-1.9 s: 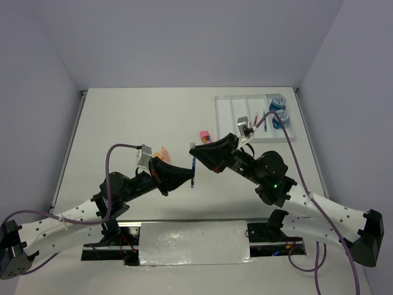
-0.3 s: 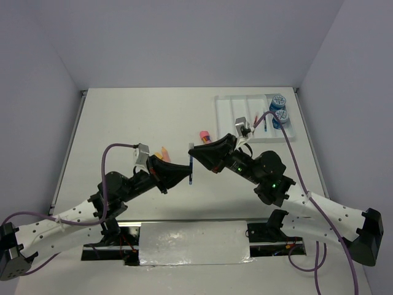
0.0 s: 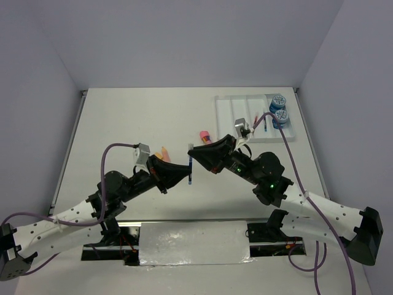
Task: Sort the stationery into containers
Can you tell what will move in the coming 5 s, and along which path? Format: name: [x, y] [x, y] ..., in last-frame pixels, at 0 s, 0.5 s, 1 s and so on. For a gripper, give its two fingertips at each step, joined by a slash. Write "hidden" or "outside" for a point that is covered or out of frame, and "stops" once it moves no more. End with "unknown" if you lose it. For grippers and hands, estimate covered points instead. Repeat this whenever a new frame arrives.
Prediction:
blue pen: [190, 166] [191, 163] [192, 161] [191, 161] [191, 162] [189, 165] [192, 165] [193, 165] [193, 165] [187, 161] [187, 178]
robot's left gripper: [190, 168]/[190, 168] [188, 163]/[188, 163] [191, 165]/[191, 165] [191, 163]/[194, 170] [198, 171]/[198, 171] [196, 175]/[196, 175] [198, 178]/[198, 179] [198, 177]/[198, 178] [198, 176]/[198, 176] [191, 169]/[191, 169] [193, 181]/[193, 182]
robot's right gripper: [188, 151]/[189, 150] [185, 160]/[186, 157] [187, 160]/[189, 156] [187, 158]/[187, 157] [186, 159]/[187, 158] [187, 158]/[196, 139] [183, 152]/[189, 140] [183, 155]/[184, 154] [182, 156]/[183, 154] [180, 149]/[180, 147] [176, 152]/[180, 146]

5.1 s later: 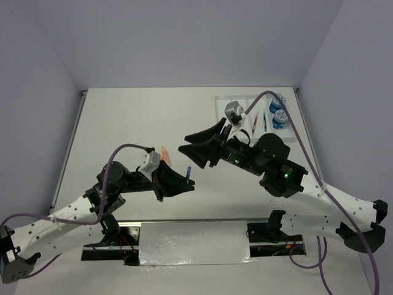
blue pen: [187, 180] [172, 168] [151, 152] [153, 163] [154, 170] [151, 173] [149, 175] [149, 176] [161, 176] [179, 179] [184, 180]
clear pen cap: hidden hidden [203, 175] [203, 175] [203, 175] hidden hidden [198, 173] [200, 155] [199, 142] [190, 147]
robot's left gripper: [194, 185]/[194, 185] [189, 179]/[189, 180] [159, 160]/[159, 160] [158, 175]/[159, 175] [159, 180]/[159, 180] [156, 183]/[156, 183] [156, 183]/[156, 184] [156, 185]/[156, 185] [163, 183]/[163, 184] [190, 188]/[190, 188] [192, 190]/[192, 190]
robot's right gripper: [178, 147]/[184, 138] [194, 147]/[203, 138] [213, 153]/[228, 152] [201, 172]/[216, 172] [197, 160]/[204, 166] [202, 168]/[207, 176] [204, 175]/[207, 179] [202, 173]/[203, 174] [200, 156]/[201, 157] [198, 131]/[199, 130] [189, 143]/[189, 142]

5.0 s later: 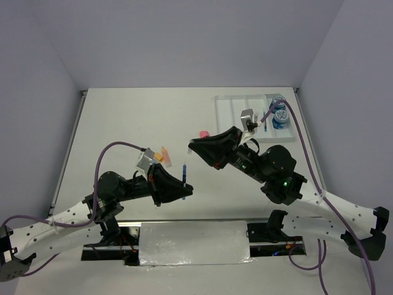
blue pen: [184, 180] [182, 180] [181, 179] [178, 179] [175, 175] stops
clear pen cap: [190, 147] [184, 154] [179, 158] [177, 160] [174, 158] [173, 157] [175, 161] [176, 162] [172, 162] [175, 162] [176, 162]
robot's left gripper: [192, 190]/[192, 190] [190, 190]/[190, 190] [189, 189]/[189, 189] [186, 188]/[186, 189] [182, 184]/[183, 184] [180, 182]/[180, 183] [180, 182]/[180, 182] [182, 184]/[182, 185] stops
robot's right gripper: [189, 142]/[190, 141] [181, 152]/[182, 150] [177, 155]/[178, 153] [174, 158]/[175, 156] [171, 155]/[172, 154] [170, 156]/[171, 155] [171, 160]/[173, 158] [172, 162]/[174, 160] [165, 177]/[171, 169] [172, 171]/[175, 165] [170, 169]/[170, 168]

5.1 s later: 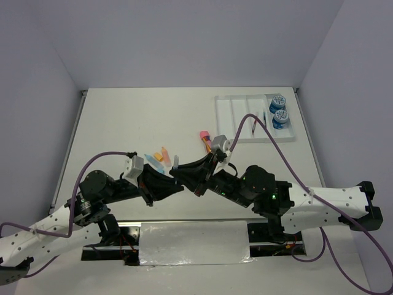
clear pen cap: [176, 162] [176, 163] [175, 164] [173, 167] [168, 167] [169, 165] [170, 164] [171, 163] hidden hidden hidden
robot's left gripper: [184, 185]/[184, 185] [183, 172]/[185, 187] [187, 179]/[187, 181] [184, 181]/[184, 184] [182, 180]/[182, 183] [183, 181]/[184, 184] [184, 177]/[184, 179] [184, 176]/[184, 179] [184, 176]/[184, 179] [182, 178]/[183, 181] [180, 179]/[181, 181]
robot's right gripper: [170, 169]/[170, 169] [169, 170]/[170, 169] [169, 172]/[170, 171] [167, 176]/[169, 173] [170, 179]/[174, 169] [168, 160]/[175, 149] [161, 164]/[169, 158] [160, 164]/[171, 156] [165, 158]/[169, 155] [168, 162]/[170, 161] [169, 164]/[170, 163]

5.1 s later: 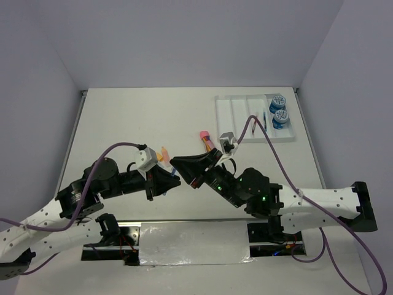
blue pen: [171, 178] [165, 175] [168, 176] [182, 175] [181, 174] [181, 174] [182, 173] [182, 172] [208, 142] [244, 118] [257, 113]
clear pen cap: hidden hidden hidden [183, 162] [181, 161] [181, 161] [182, 160] [182, 158] [210, 129] hidden hidden
robot's left gripper: [179, 177]/[180, 180] [169, 178]/[170, 180] [174, 175]/[176, 177] [192, 176]/[192, 178] [191, 174]/[192, 177] [190, 175]/[191, 177] [189, 173]/[191, 179] [188, 167]/[194, 185] [171, 155]/[188, 167] [139, 161]/[161, 167] [142, 168]/[163, 175]
robot's right gripper: [169, 163]/[170, 162] [163, 163]/[163, 162] [166, 158]/[167, 158] [170, 168]/[180, 160] [177, 162]/[183, 156] [175, 163]/[179, 159] [178, 160]/[178, 160] [179, 157]/[180, 156] [203, 131]/[203, 131] [248, 100]/[248, 100] [260, 96]/[261, 96]

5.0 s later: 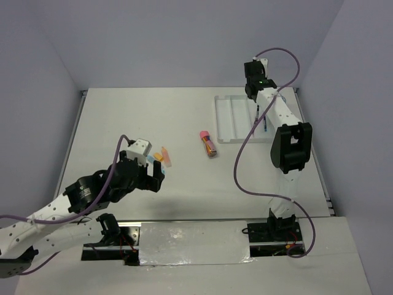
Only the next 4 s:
blue pen: [257, 112] [260, 123] [262, 126] stops
orange highlighter: [166, 157] [166, 157] [166, 157] [166, 157] [166, 157] [166, 157] [166, 157] [168, 153] [193, 151]
robot's left gripper: [142, 168]/[163, 175] [140, 167]/[161, 174] [140, 167]/[161, 174] [133, 167]/[155, 171] [111, 169]/[134, 164] [104, 165]/[128, 163] [107, 163]/[131, 162] [108, 163]/[132, 162] [132, 160]/[155, 158]
robot's right gripper: [259, 95]/[260, 95] [262, 107]/[263, 107] [258, 111]/[264, 111] [243, 99]/[255, 99] [173, 155]/[189, 149] [163, 160]/[173, 156] [165, 161]/[174, 157] [167, 159]/[171, 157] [193, 155]/[197, 154]

